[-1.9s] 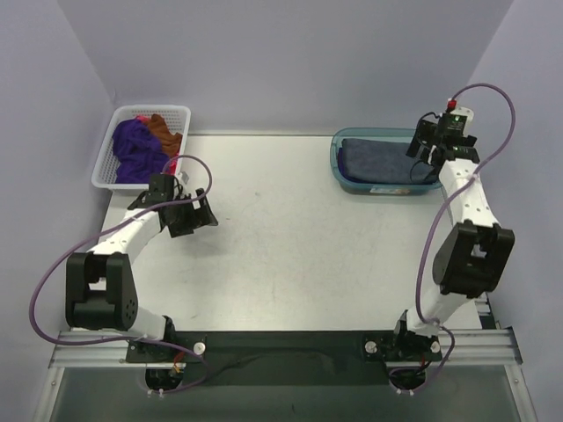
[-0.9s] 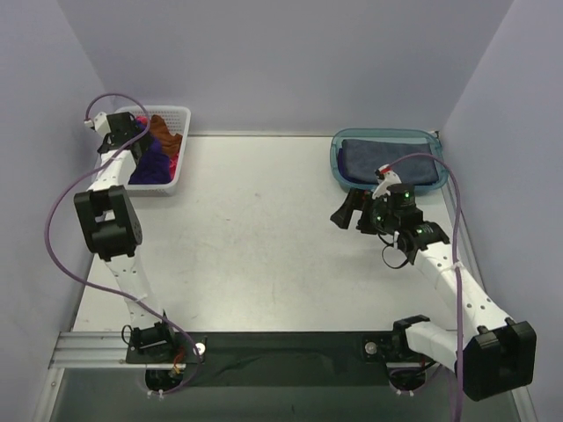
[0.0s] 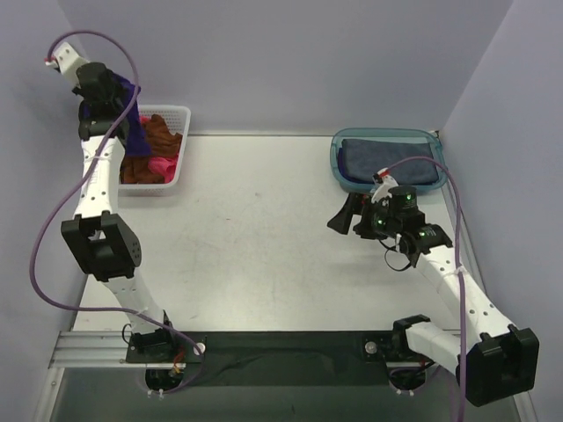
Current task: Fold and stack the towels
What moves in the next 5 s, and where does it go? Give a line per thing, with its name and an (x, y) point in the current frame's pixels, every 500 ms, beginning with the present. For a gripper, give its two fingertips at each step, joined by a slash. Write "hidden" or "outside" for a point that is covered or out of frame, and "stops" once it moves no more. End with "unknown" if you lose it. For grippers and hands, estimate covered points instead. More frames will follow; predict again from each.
purple towel: (119, 114) (218, 111) (260, 195) (291, 259) (292, 260) (292, 263) (292, 268) (294, 273) (293, 266) (287, 217) (281, 169)
robot's left gripper: (108, 84)/(108, 84) (195, 70)/(195, 70) (239, 262)/(260, 263) (238, 268)/(257, 268) (248, 252)/(265, 248) (245, 250)/(264, 245) (259, 248)/(277, 243) (272, 248)/(288, 245) (278, 247)/(281, 246) (253, 216)/(253, 216) (223, 60)/(223, 60)
robot's right gripper: (327, 223)/(350, 224) (335, 226)/(358, 225) (331, 246)/(354, 244) (303, 272)/(315, 267) (277, 264)/(288, 260) (289, 260)/(289, 260) (305, 307)/(305, 307) (309, 308)/(309, 308) (310, 308)/(310, 308) (312, 262)/(312, 262) (329, 80)/(330, 80)

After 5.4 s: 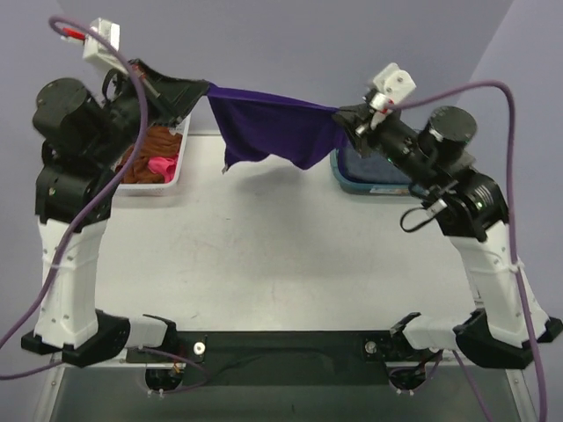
purple towel: (275, 127) (272, 204) (269, 228) (267, 221) (267, 220) (267, 220) (272, 241) (277, 258) stops
robot's left gripper: (197, 80)/(197, 80) (186, 138)/(186, 138) (210, 138)/(210, 138) (198, 162)/(216, 149) (206, 174)/(225, 164) (231, 261)/(244, 259) (232, 279)/(244, 277) (228, 322)/(241, 321) (217, 239)/(238, 231) (220, 197)/(239, 192) (224, 194)/(242, 196)
robot's right gripper: (335, 102)/(335, 102) (342, 138)/(343, 137) (302, 128)/(303, 128) (312, 136)/(328, 122) (307, 178)/(319, 172) (301, 259)/(304, 257) (309, 285)/(311, 284) (320, 315)/(325, 313) (311, 217)/(324, 213) (300, 175)/(311, 173) (299, 177)/(310, 175)

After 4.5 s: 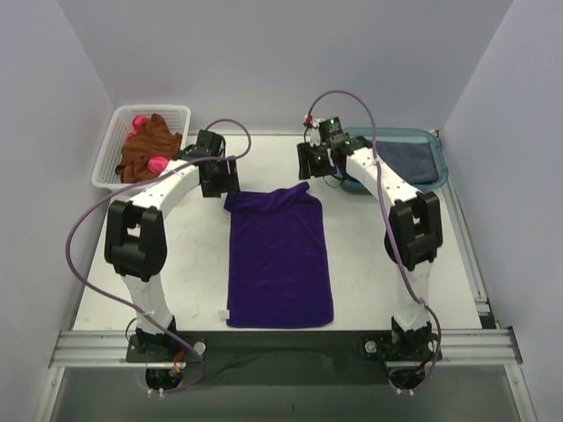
purple towel: (278, 260) (278, 260) (278, 260) (278, 260) (278, 255) (278, 249) (277, 231) (277, 221) (278, 229) (278, 243) (278, 254)
robot's left gripper: (220, 197)/(239, 192) (224, 194)/(242, 196) (226, 197)/(243, 199) (226, 198)/(241, 201) (231, 201)/(237, 203) (232, 195)/(232, 195) (227, 138)/(227, 138) (229, 135)/(229, 135) (229, 152)/(229, 152) (223, 177)/(223, 177) (227, 236)/(227, 236)
robot's right gripper: (300, 175)/(311, 173) (299, 177)/(310, 175) (297, 181)/(302, 181) (300, 181)/(300, 181) (300, 182)/(300, 182) (305, 173)/(305, 173) (318, 133)/(318, 133) (319, 128)/(319, 128) (322, 143)/(322, 143) (326, 168)/(326, 168) (330, 233)/(330, 233)

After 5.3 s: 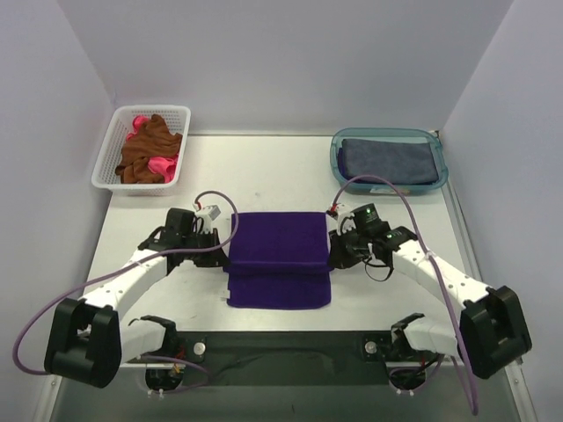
purple towel: (279, 260) (279, 260) (280, 262) (281, 265) (280, 266) (277, 267) (276, 267) (276, 267) (273, 259) (267, 244) (267, 244)
robot's left gripper: (229, 263)/(229, 263) (229, 270)/(229, 270) (227, 250)/(227, 250) (228, 276)/(228, 276) (230, 285)/(231, 285) (224, 282)/(230, 281) (218, 274)/(233, 270) (237, 243)/(252, 241) (241, 219)/(254, 214) (226, 199)/(245, 193) (170, 225)/(200, 219)
robot's right gripper: (327, 262)/(327, 262) (325, 273)/(325, 273) (330, 254)/(330, 254) (330, 276)/(330, 276) (329, 283)/(329, 283) (328, 287)/(335, 287) (322, 284)/(331, 282) (304, 266)/(313, 263) (305, 223)/(314, 222) (298, 204)/(306, 202) (263, 264)/(275, 249)

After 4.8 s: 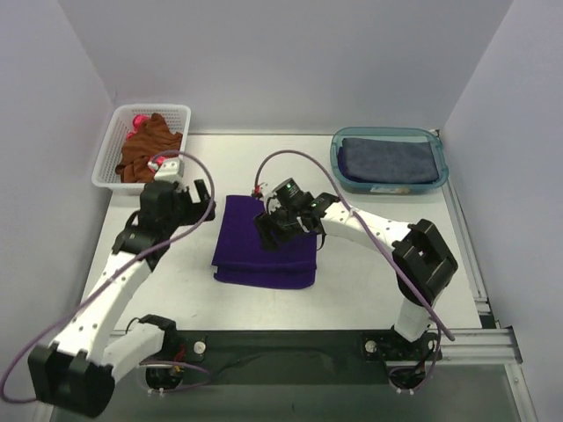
purple towel: (267, 244) (267, 244) (266, 248) (266, 249) (266, 249) (265, 249) (264, 248) (271, 235) (276, 224) stops
robot's left gripper: (184, 208)/(214, 203) (162, 232)/(194, 226) (162, 232)/(194, 226) (163, 232)/(194, 227) (168, 237)/(198, 229) (193, 248)/(219, 239) (187, 248)/(214, 239) (173, 244)/(199, 232) (197, 250)/(220, 238) (215, 261)/(229, 251) (225, 256)/(234, 249)
robot's right gripper: (263, 246)/(273, 236) (261, 279)/(271, 262) (260, 293)/(267, 275) (259, 310)/(263, 292) (267, 302)/(275, 287) (304, 242)/(313, 240) (286, 215)/(293, 215) (279, 196)/(288, 196) (288, 189)/(308, 190) (316, 238)/(330, 245) (318, 236)/(328, 243)

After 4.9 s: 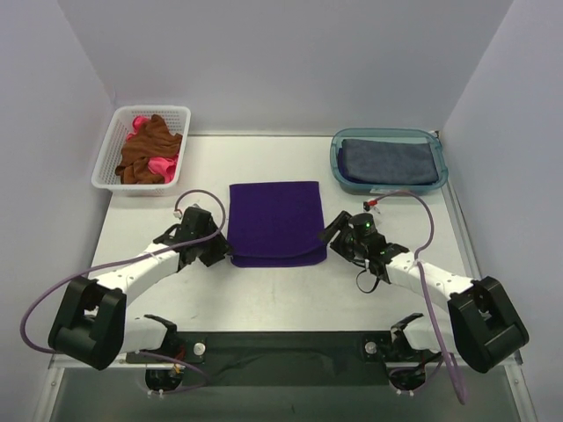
robot's left gripper: (223, 257)/(234, 248) (228, 258)/(236, 251) (221, 246)/(231, 238) (231, 254)/(243, 246) (234, 262)/(246, 253) (228, 263)/(240, 253) (226, 257)/(235, 248) (226, 254)/(231, 248) (230, 251)/(230, 250) stops

